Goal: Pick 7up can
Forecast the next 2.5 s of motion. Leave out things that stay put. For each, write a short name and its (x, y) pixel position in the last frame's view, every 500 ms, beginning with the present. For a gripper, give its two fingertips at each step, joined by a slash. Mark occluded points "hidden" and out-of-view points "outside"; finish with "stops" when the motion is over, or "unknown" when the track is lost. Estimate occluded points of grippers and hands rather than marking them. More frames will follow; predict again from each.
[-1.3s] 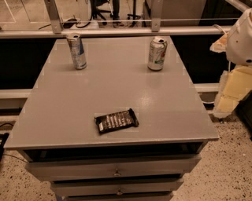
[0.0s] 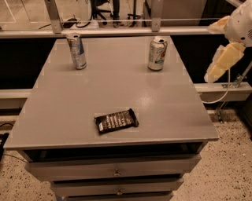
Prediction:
robot gripper: (208, 80)/(208, 29) (189, 74)/(197, 30) (171, 69)/(186, 32) (160, 65)/(177, 35) (154, 62)/(170, 38) (149, 60)/(164, 40)

